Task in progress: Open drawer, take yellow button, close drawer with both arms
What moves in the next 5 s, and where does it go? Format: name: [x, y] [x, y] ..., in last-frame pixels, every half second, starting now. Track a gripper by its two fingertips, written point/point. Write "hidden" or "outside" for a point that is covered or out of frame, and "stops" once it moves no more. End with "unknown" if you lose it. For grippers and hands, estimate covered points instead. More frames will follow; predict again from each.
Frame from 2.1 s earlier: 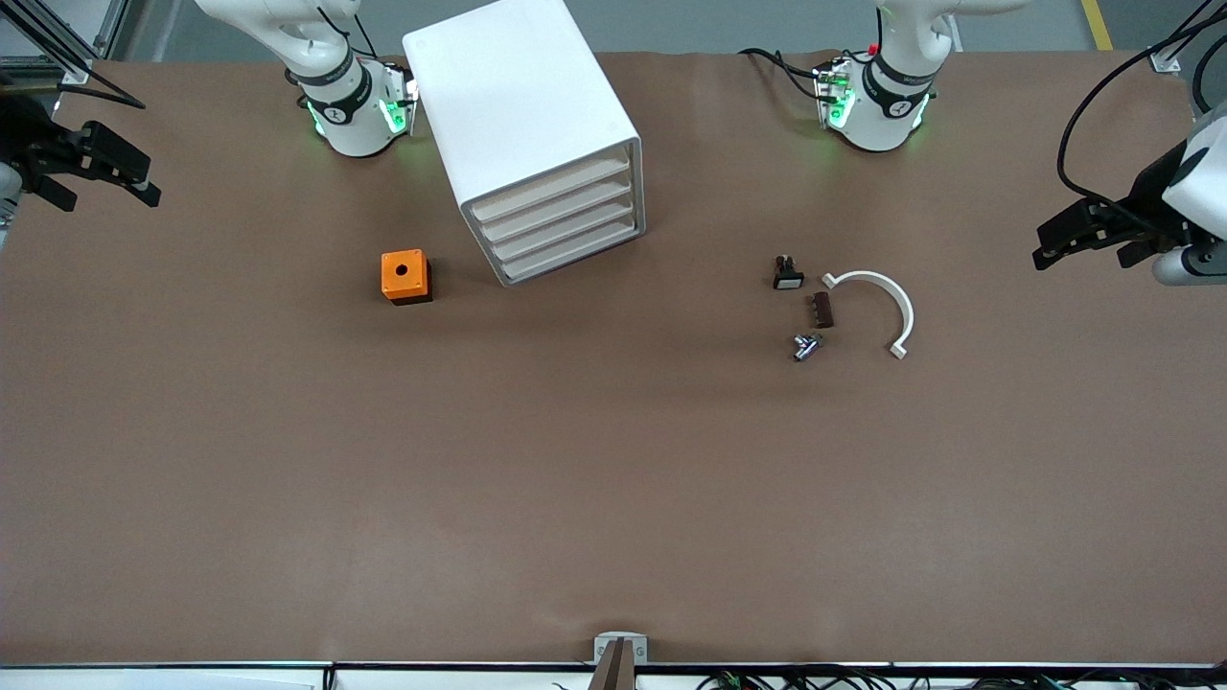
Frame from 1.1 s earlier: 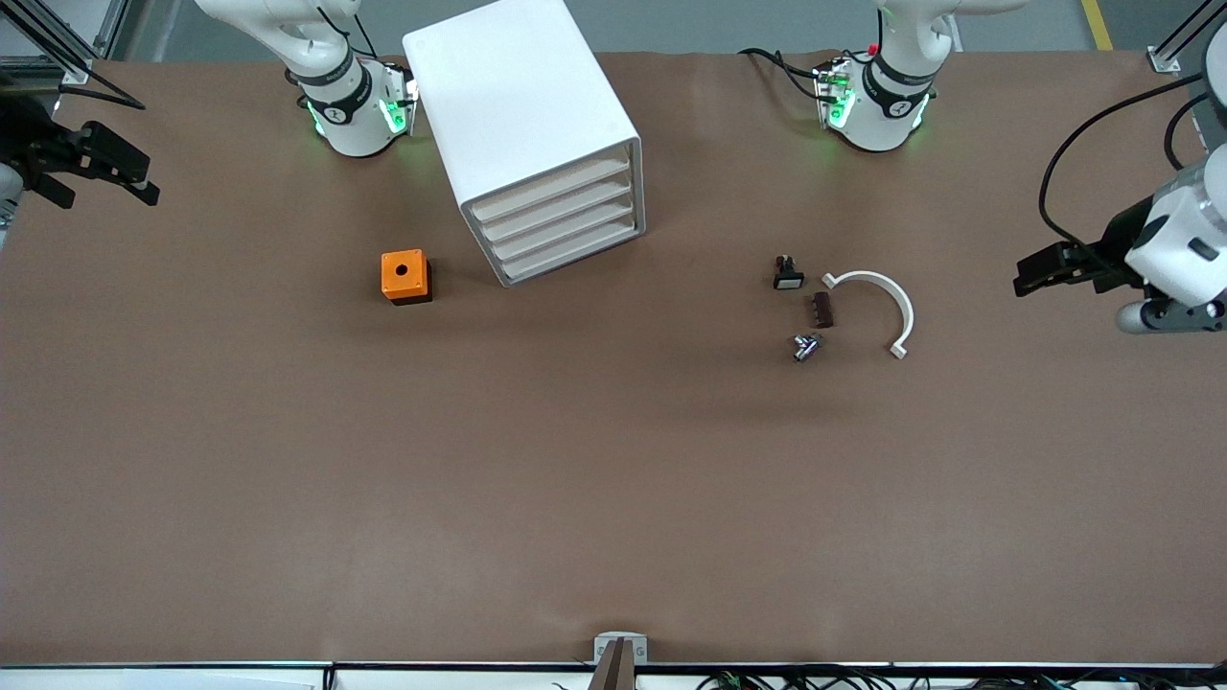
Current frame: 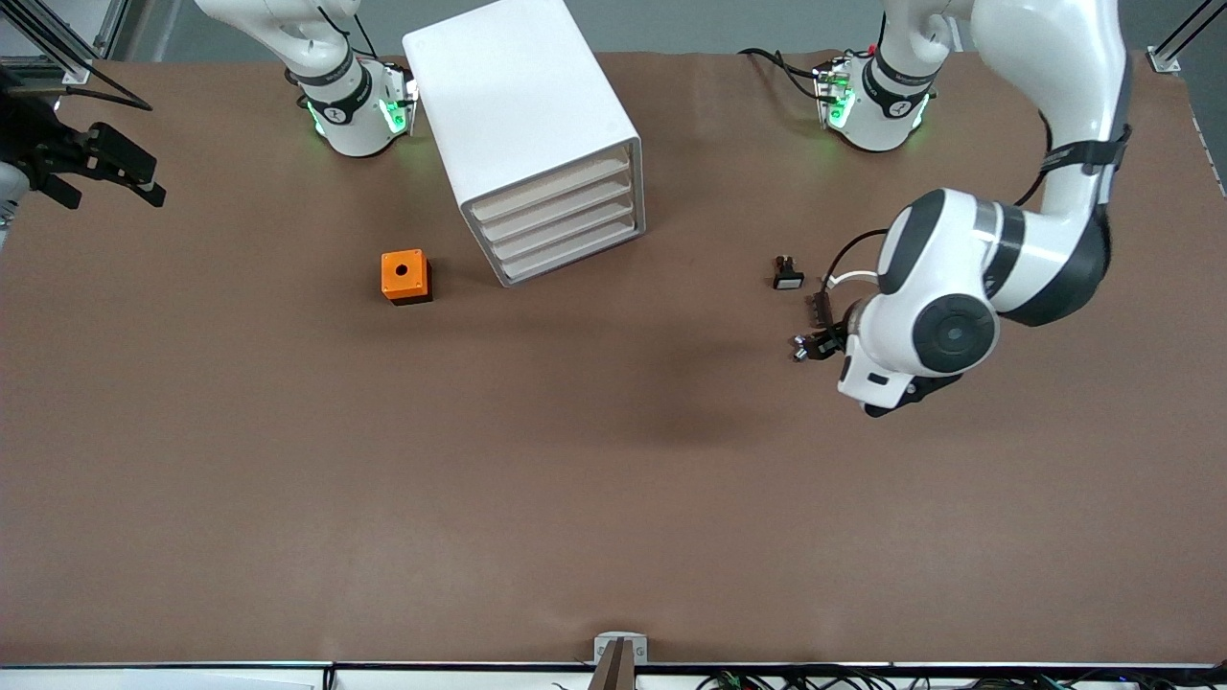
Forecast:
white drawer: [518, 105] [518, 105] [518, 105] [518, 105] [518, 105] [518, 105] [518, 105] [518, 105] [518, 105] [527, 134] [545, 173]
yellow push button: hidden hidden hidden hidden hidden hidden hidden hidden hidden [591, 161] [604, 184]
robot's left gripper: [819, 337]/[874, 311] [748, 320]/[791, 279] [686, 283]/[713, 233] [649, 257]/[662, 211] [632, 247]/[634, 213] [609, 210]/[608, 190] [605, 180]/[604, 161] [601, 161]/[600, 149] [601, 158]/[601, 154] [610, 172]/[610, 169] [631, 212]/[630, 208]
robot's right gripper: [82, 203]/[160, 201] [82, 205]/[160, 201] [82, 206]/[160, 202] [81, 206]/[160, 202] [76, 205]/[156, 200] [103, 236]/[178, 232] [118, 268]/[190, 265] [111, 278]/[181, 277] [111, 288]/[181, 286] [113, 288]/[182, 287] [150, 273]/[215, 290]

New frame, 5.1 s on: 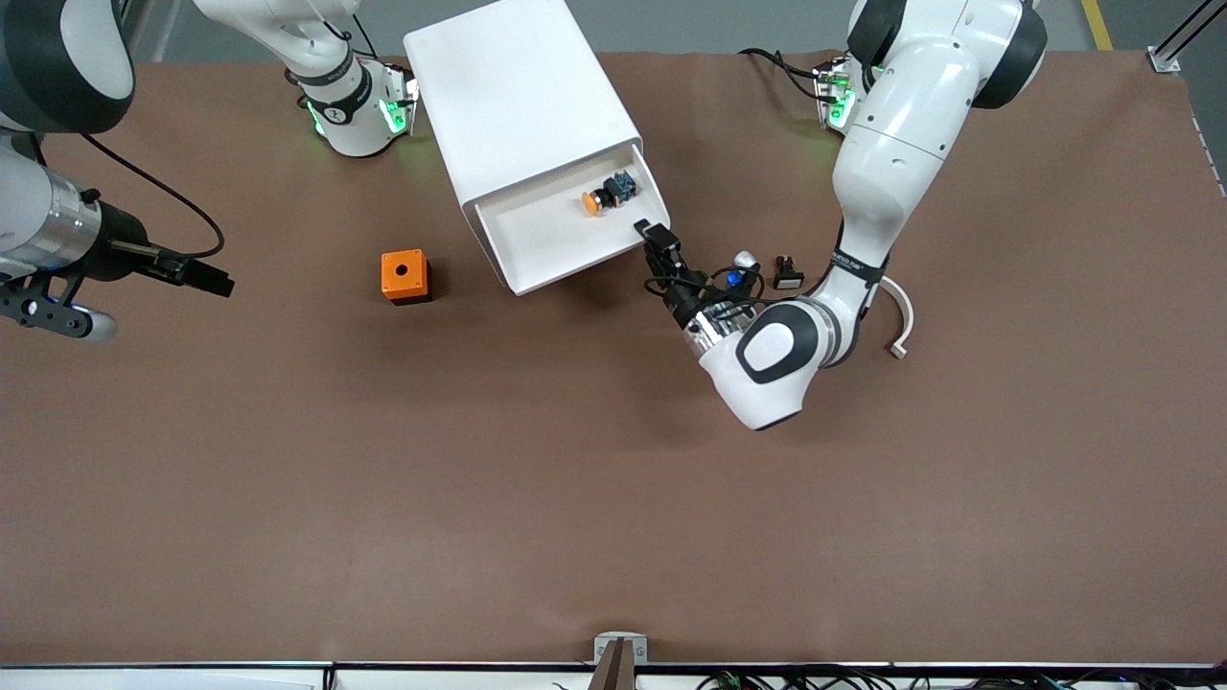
white drawer: [550, 184] [562, 206] stops
yellow push button: [610, 194] [623, 217] stops
robot's left gripper: [636, 222]/[636, 219] [652, 249]/[652, 245] [653, 274]/[657, 252] [650, 313]/[676, 265] [675, 365]/[710, 319] [694, 407]/[735, 368] [697, 411]/[745, 379] [712, 417]/[762, 386] stops
robot's right gripper: [163, 269]/[226, 289] [227, 253]/[288, 279] [320, 216]/[380, 246] [395, 198]/[452, 231] [464, 180]/[516, 214] [506, 167]/[556, 202] [551, 178]/[598, 212] [573, 186]/[616, 222] [584, 193]/[626, 229] [595, 198]/[636, 235] [595, 203]/[635, 240]

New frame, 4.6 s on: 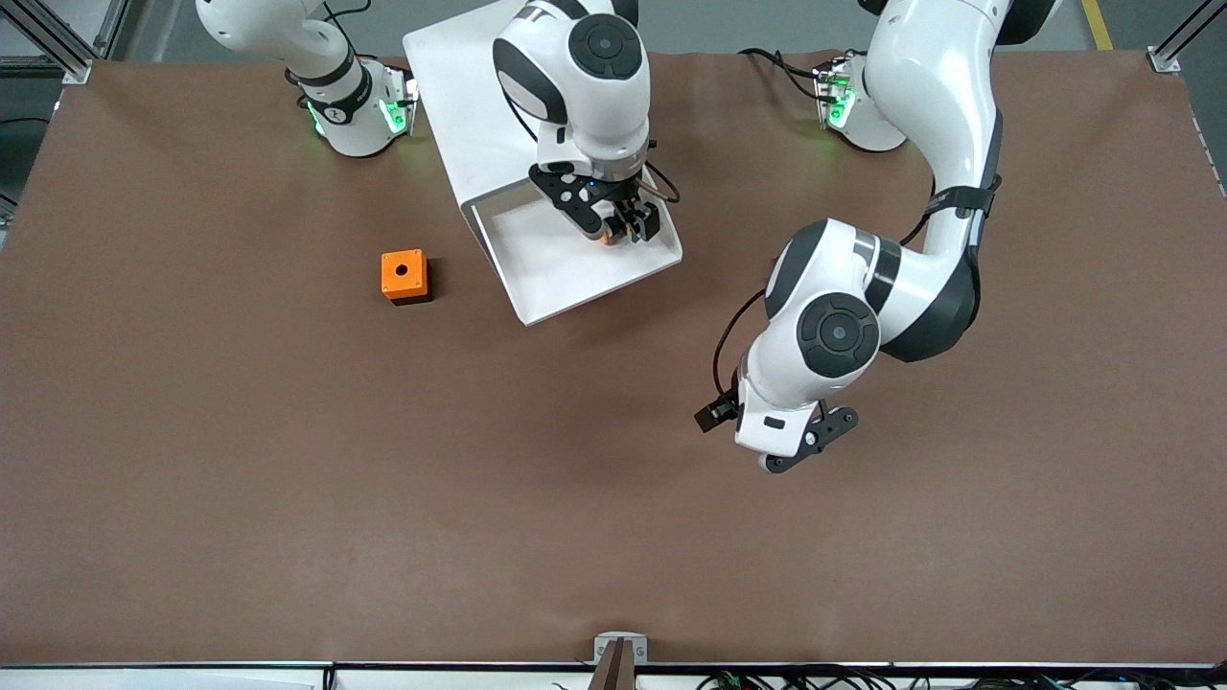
yellow push button: [625, 224] [625, 224] [625, 224] [627, 226] [629, 226] [631, 225] [631, 224] [631, 224] [630, 229] [600, 247] [514, 279]
robot's left gripper: [712, 417]/[763, 386] [712, 417]/[763, 386] [712, 417]/[763, 386] [712, 417]/[763, 386] [713, 417]/[763, 386] [713, 417]/[763, 386] [713, 417]/[763, 386] [713, 417]/[763, 386] [713, 417]/[763, 386] [706, 413]/[757, 383] [672, 392]/[725, 366]
robot's right gripper: [596, 199]/[636, 236] [594, 205]/[634, 241] [593, 207]/[632, 244] [594, 212]/[631, 248] [598, 214]/[632, 247] [605, 210]/[637, 239] [606, 212]/[635, 239] [613, 219]/[630, 235] [614, 222]/[631, 238] [592, 245]/[610, 261] [501, 273]/[523, 288]

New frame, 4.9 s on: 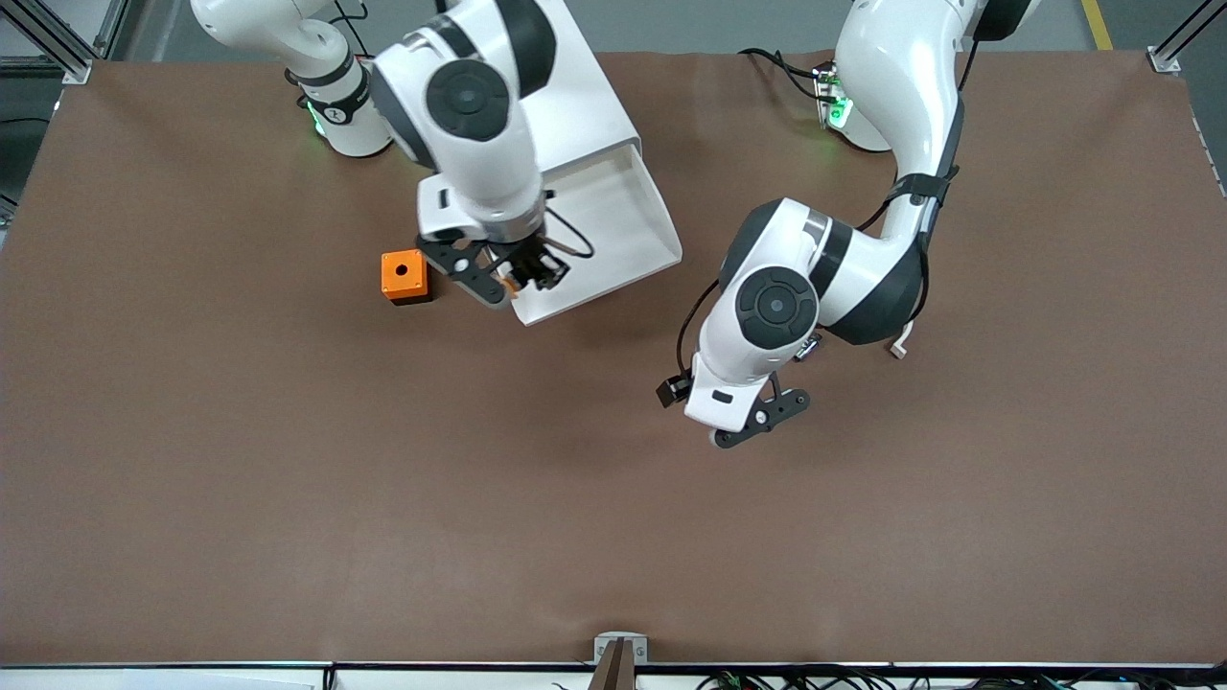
white drawer: [562, 209] [562, 209] [562, 209] [555, 197] [545, 176] [534, 150] [525, 126] [518, 105] stops
yellow push button: [531, 274] [409, 306] [306, 344] [242, 373] [206, 386] [194, 399] [196, 414] [219, 422] [241, 427] [259, 429] [262, 429]
robot's left gripper: [676, 394]/[729, 368] [640, 368]/[695, 346] [606, 337]/[661, 321] [580, 308]/[635, 296] [556, 279]/[610, 269] [539, 256]/[593, 247] [525, 236]/[578, 227] [520, 220]/[572, 211] [517, 216]/[569, 207] [523, 231]/[576, 219] [622, 291]/[676, 266]
robot's right gripper: [519, 268]/[540, 284] [396, 298]/[420, 310] [292, 341]/[317, 348] [244, 372]/[268, 374] [201, 383]/[224, 384] [188, 396]/[211, 397] [190, 414]/[213, 414] [211, 421]/[233, 420] [237, 427]/[259, 427] [251, 427]/[272, 427] [252, 427]/[273, 427]

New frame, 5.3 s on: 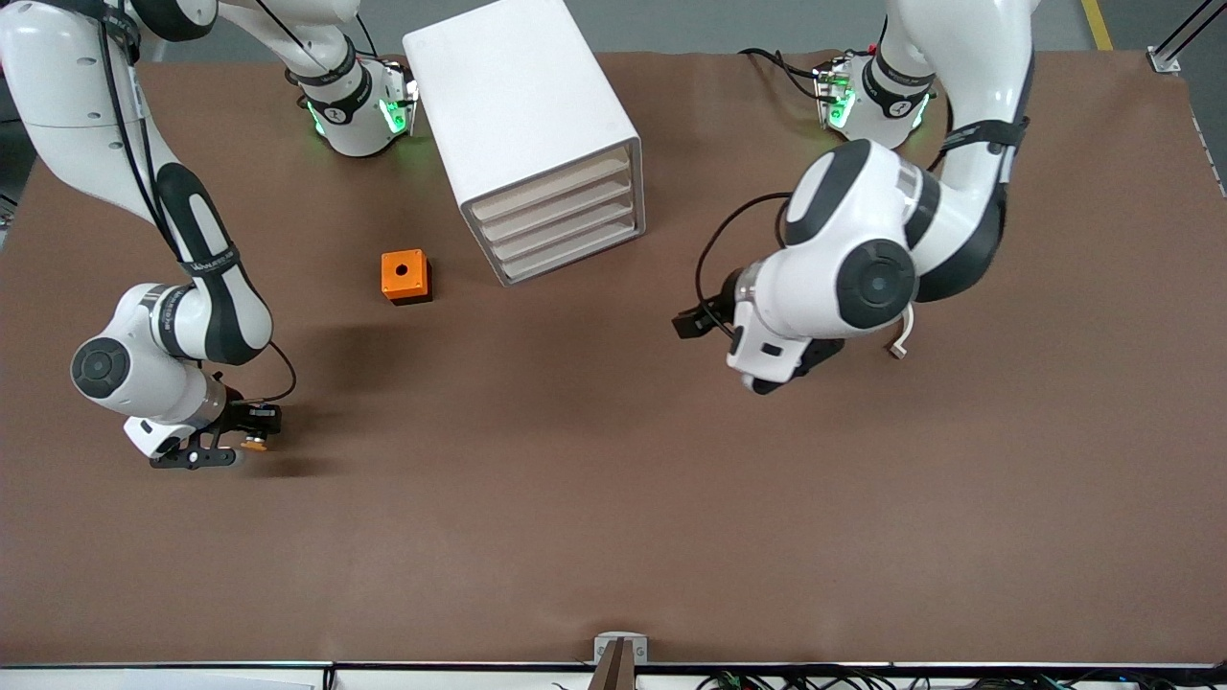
robot's left gripper: [684, 318]/[737, 289] [756, 340]/[811, 313] [903, 302]/[970, 294] [978, 278]/[1045, 276] [998, 287]/[1062, 286] [1019, 300]/[1088, 300] [1060, 262]/[1139, 264] [1069, 269]/[1152, 272] stops
robot's right gripper: [252, 428]/[273, 427] [243, 428]/[278, 426] [233, 428]/[283, 425] [225, 420]/[277, 418] [202, 395]/[258, 394] [163, 368]/[225, 367] [124, 341]/[192, 341] [91, 325]/[163, 325] [81, 314]/[156, 313] [72, 309]/[148, 308] [69, 309]/[145, 308]

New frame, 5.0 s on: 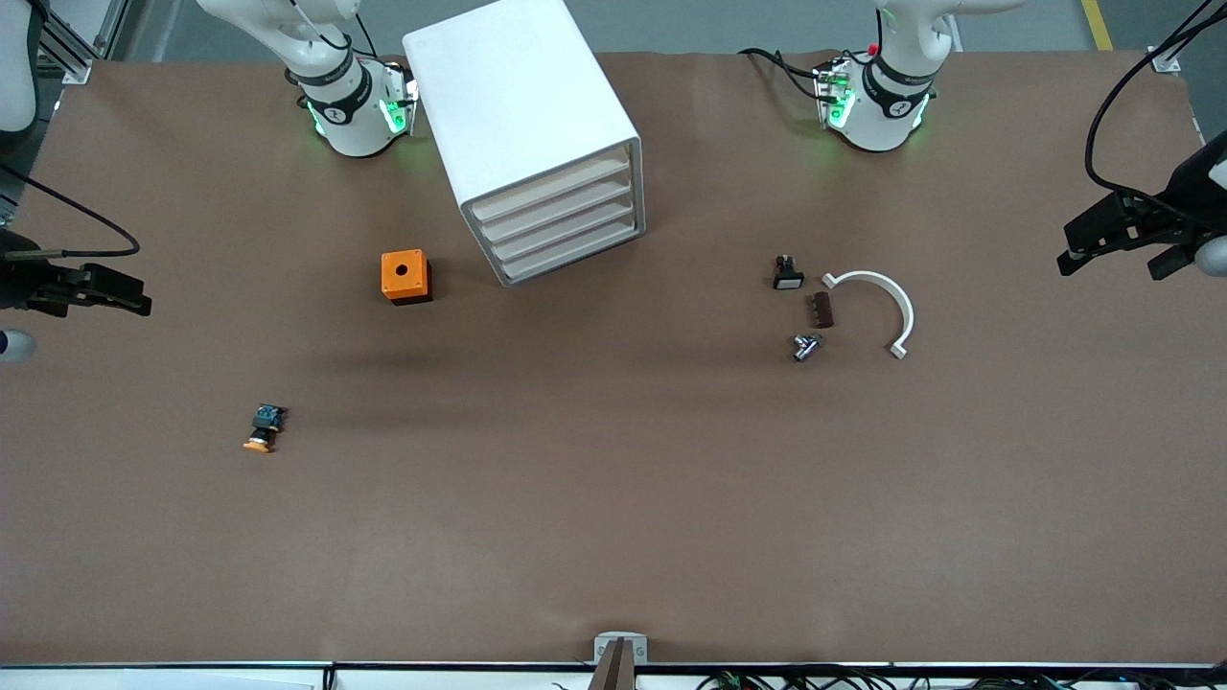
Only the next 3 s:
robot's right gripper: [69, 309]/[145, 308] [65, 309]/[143, 307] [42, 280]/[123, 279] [32, 254]/[115, 253] [37, 253]/[119, 251] [48, 236]/[127, 236] [53, 230]/[131, 231]

